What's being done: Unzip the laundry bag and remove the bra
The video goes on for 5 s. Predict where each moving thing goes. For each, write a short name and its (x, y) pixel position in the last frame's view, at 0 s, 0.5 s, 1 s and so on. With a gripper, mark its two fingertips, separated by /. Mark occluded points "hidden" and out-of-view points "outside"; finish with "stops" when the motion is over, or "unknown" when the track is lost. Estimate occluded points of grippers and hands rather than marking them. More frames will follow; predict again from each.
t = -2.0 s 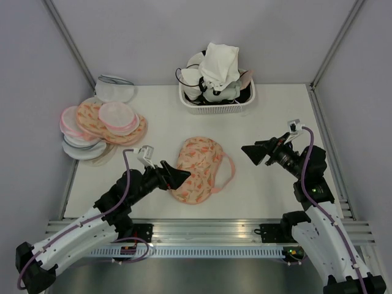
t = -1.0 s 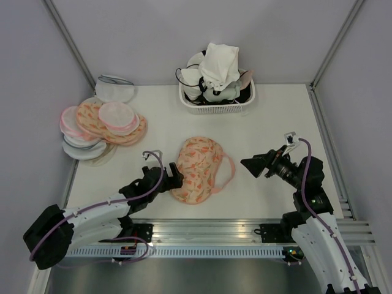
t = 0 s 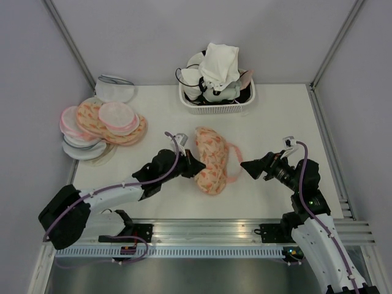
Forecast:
peach floral laundry bag: (212, 160) (178, 138) (190, 146) (192, 149) (193, 151) (193, 153) (194, 156) (204, 172) (218, 165) (218, 167) (208, 172)
robot's left gripper: (204, 165)/(204, 165) (184, 150)/(184, 150) (197, 169)/(197, 169) (194, 167)/(209, 180) (182, 169)/(203, 173) (180, 185)/(197, 183) (179, 185)/(195, 182) (192, 196)/(206, 193) (206, 204)/(217, 199) (201, 202)/(215, 196) (207, 198)/(219, 189)
robot's right gripper: (242, 163)/(253, 161) (242, 163)/(253, 161) (244, 164)/(257, 162) (254, 157)/(270, 159) (247, 155)/(262, 158) (223, 143)/(235, 147) (215, 138)/(215, 138) (227, 173)/(227, 173) (250, 165)/(250, 165) (249, 171)/(249, 171) (237, 174)/(237, 174)

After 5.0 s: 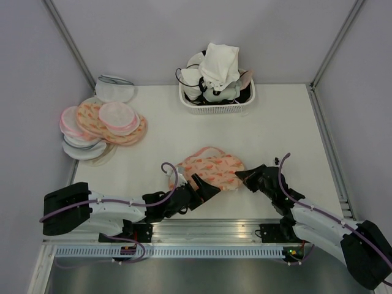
peach floral laundry bag: (207, 172) (203, 173) (200, 176) (199, 175) (206, 171) (209, 177) (207, 172) (203, 175) (204, 172) (200, 163) (197, 154)
robot's left gripper: (207, 197)/(219, 189) (205, 196)/(216, 187) (205, 187)/(205, 187) (209, 185)/(209, 185) (205, 189)/(205, 189) (206, 180)/(208, 186) (194, 178)/(203, 179) (196, 195)/(205, 191) (205, 188)/(205, 188) (197, 174)/(197, 174) (205, 168)/(205, 168)
robot's right gripper: (236, 173)/(236, 173) (227, 173)/(227, 173) (226, 180)/(228, 181) (228, 175)/(244, 179) (222, 175)/(232, 178) (225, 178)/(225, 178) (228, 173)/(228, 173) (227, 180)/(227, 180) (229, 180)/(229, 180) (233, 167)/(246, 169) (222, 180)/(228, 180)

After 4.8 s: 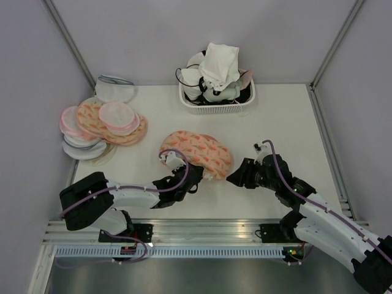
peach floral laundry bag: (196, 154) (198, 154) (202, 152) (204, 153) (196, 157) (186, 158) (187, 160) (189, 160) stops
robot's left gripper: (202, 167)/(202, 167) (206, 168)/(206, 168) (209, 167)/(209, 167) (211, 168)/(211, 168) (207, 171)/(207, 171) (191, 172)/(191, 172) (193, 174)/(193, 174) stops
robot's right gripper: (227, 178)/(234, 179) (216, 182)/(222, 183) (212, 183)/(219, 184) (219, 179)/(219, 179) (223, 183)/(223, 183) (222, 189)/(224, 189) (205, 185)/(210, 185) (203, 186)/(208, 186) (208, 184)/(208, 184) (215, 185)/(215, 185) (211, 188)/(218, 188)

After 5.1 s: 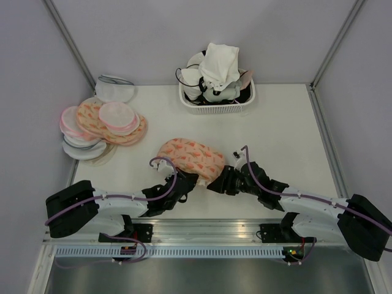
peach floral laundry bag: (191, 160) (198, 156) (197, 153) (196, 153) (195, 154) (193, 154) (203, 158) (212, 162) (215, 160) (207, 161) (203, 160)
robot's left gripper: (197, 174)/(197, 174) (206, 177)/(206, 177) (204, 175)/(204, 175) (201, 174)/(201, 174) (200, 172)/(200, 172) (193, 167)/(193, 167) (197, 172)/(197, 172) (204, 176)/(205, 176) (183, 161)/(200, 162) (179, 188)/(193, 183) (180, 189)/(191, 181)
robot's right gripper: (207, 187)/(214, 188) (203, 189)/(207, 190) (202, 188)/(209, 189) (208, 188)/(209, 188) (208, 188)/(208, 188) (210, 189)/(210, 189) (227, 180)/(227, 180) (238, 182)/(238, 182) (232, 185)/(232, 185) (202, 195)/(202, 195) (190, 194)/(190, 194)

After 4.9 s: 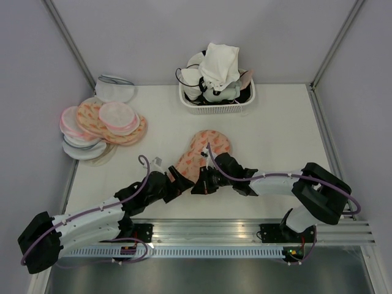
peach floral laundry bag: (202, 159) (212, 170) (208, 166) (207, 163) (208, 161) (203, 165) (200, 167) (196, 163) (199, 155) (204, 152) (207, 154)
robot's left gripper: (181, 191)/(193, 183) (182, 179)/(182, 179) (179, 171)/(179, 171) (176, 160)/(176, 160) (177, 149)/(194, 145) (179, 185)/(193, 177) (194, 175)/(194, 174) (185, 166)/(185, 166) (193, 162)/(193, 162) (187, 155)/(195, 152) (186, 185)/(196, 180)
robot's right gripper: (191, 192)/(191, 192) (190, 198)/(190, 198) (216, 189)/(216, 189) (240, 175)/(240, 175) (232, 187)/(232, 187) (201, 195)/(201, 195) (196, 198)/(196, 198) (202, 202)/(202, 202) (228, 181)/(228, 181) (227, 184)/(227, 184) (204, 190)/(204, 190)

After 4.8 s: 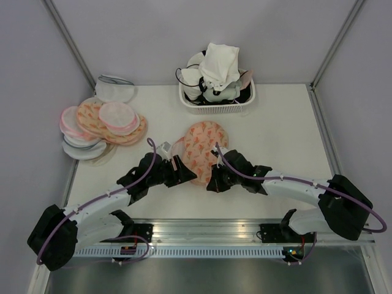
peach floral laundry bag: (205, 153) (212, 156) (215, 156) (214, 156) (217, 158) stops
robot's left gripper: (186, 179)/(196, 175) (196, 182)/(196, 182) (194, 174)/(194, 174) (189, 180)/(200, 174) (181, 175)/(193, 169) (173, 173)/(183, 167) (170, 179)/(181, 172) (169, 181)/(179, 175) stops
robot's right gripper: (208, 188)/(208, 188) (201, 192)/(201, 192) (216, 189)/(216, 189) (238, 185)/(238, 185) (237, 174)/(254, 173) (202, 167)/(215, 162) (192, 165)/(202, 161) (196, 161)/(201, 159) (199, 160)/(206, 158) (199, 161)/(206, 159) (201, 165)/(201, 165)

